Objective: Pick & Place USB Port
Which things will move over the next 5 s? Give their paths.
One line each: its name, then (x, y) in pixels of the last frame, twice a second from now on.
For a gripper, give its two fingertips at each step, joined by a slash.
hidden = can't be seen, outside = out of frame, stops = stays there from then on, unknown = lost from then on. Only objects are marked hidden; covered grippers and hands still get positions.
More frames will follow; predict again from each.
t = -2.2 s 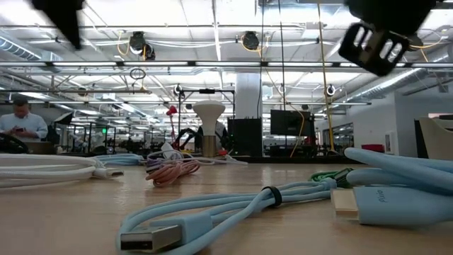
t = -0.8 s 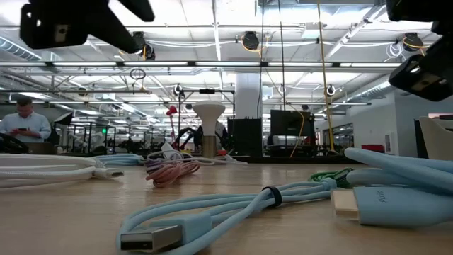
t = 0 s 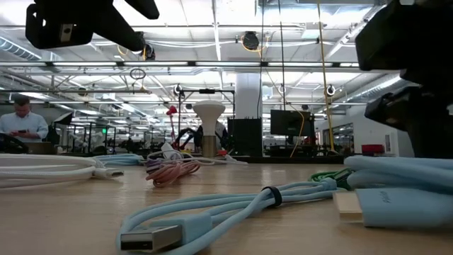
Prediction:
light blue HDMI cable: (411, 191) (413, 187) (410, 187) (401, 63) hidden hidden hidden hidden hidden hidden hidden
robot's left gripper: (137, 48)/(149, 18) (135, 48)/(147, 19) (137, 48)/(149, 19) (142, 49)/(154, 21) (132, 46)/(144, 17) (136, 49)/(148, 20) (136, 51)/(147, 22) (138, 51)/(150, 23) (140, 50)/(152, 21) (99, 88)/(100, 79) (64, 100)/(61, 99)
robot's right gripper: outside/(441, 178) (426, 184)/(393, 180) (420, 199)/(418, 198) (372, 83)/(372, 84) outside outside outside outside outside outside outside

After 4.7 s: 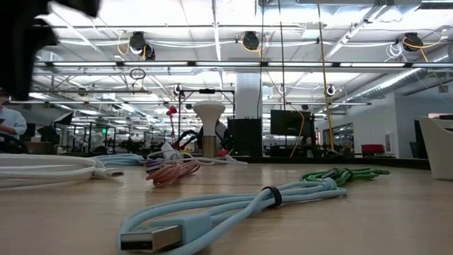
purple bundled cable: (159, 166) (159, 166) (159, 166) (159, 166) (159, 166) (158, 166) (156, 166) (165, 155) (219, 75) (281, 7) (312, 9)
robot's left gripper: (24, 104)/(13, 102) (117, 105)/(124, 102) (148, 125)/(159, 124) (149, 137)/(160, 136) (146, 157)/(158, 156) (148, 157)/(160, 155) (144, 170)/(167, 168) (165, 167)/(167, 167) (214, 73)/(216, 71) outside outside

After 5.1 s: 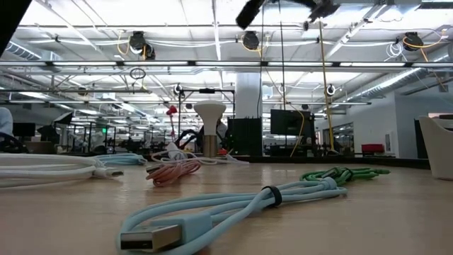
purple bundled cable: (319, 9) hidden hidden hidden hidden hidden hidden hidden hidden (442, 59) hidden
robot's left gripper: (326, 6)/(328, 4) outside outside outside outside outside outside outside outside outside outside

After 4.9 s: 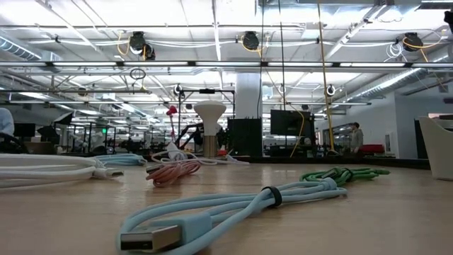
green bundled cable: (343, 176) (343, 176) (343, 176) (343, 176) (343, 176) (343, 176) (346, 177) (355, 172) hidden hidden hidden
robot's right gripper: outside outside outside (328, 12)/(320, 20) (351, 122)/(334, 120) (364, 137)/(343, 135) (372, 177)/(348, 172) (348, 171)/(346, 171) (379, 62)/(379, 62) outside outside

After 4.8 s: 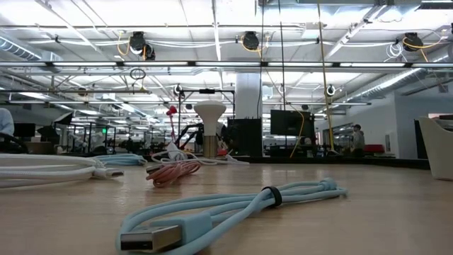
white coiled cable: (48, 171) (48, 171) (48, 171) (48, 171) (48, 171) (48, 171) (48, 171) (48, 169) (45, 165) (50, 149) (99, 78)
robot's left gripper: outside outside outside outside outside outside/(2, 39) outside outside outside outside/(2, 167) (81, 77)/(84, 77)
robot's right gripper: outside outside outside outside/(395, 11) outside (304, 14)/(310, 27) (303, 11)/(309, 25) (305, 9)/(310, 24) (305, 8)/(310, 24) (308, 4)/(312, 21) outside/(313, 15)

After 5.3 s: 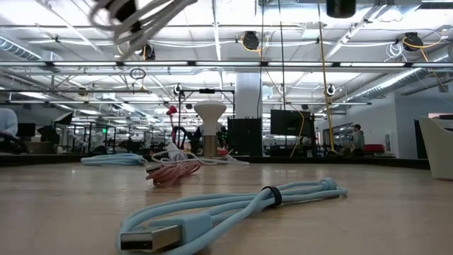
white coiled cable: (144, 17) (190, 12) (207, 11) (225, 11) (238, 10) (250, 11) hidden hidden hidden hidden hidden
robot's left gripper: (134, 32)/(136, 31) (187, 26)/(189, 25) (208, 21)/(210, 19) (221, 19)/(224, 17) (232, 18)/(234, 16) outside outside outside outside outside outside

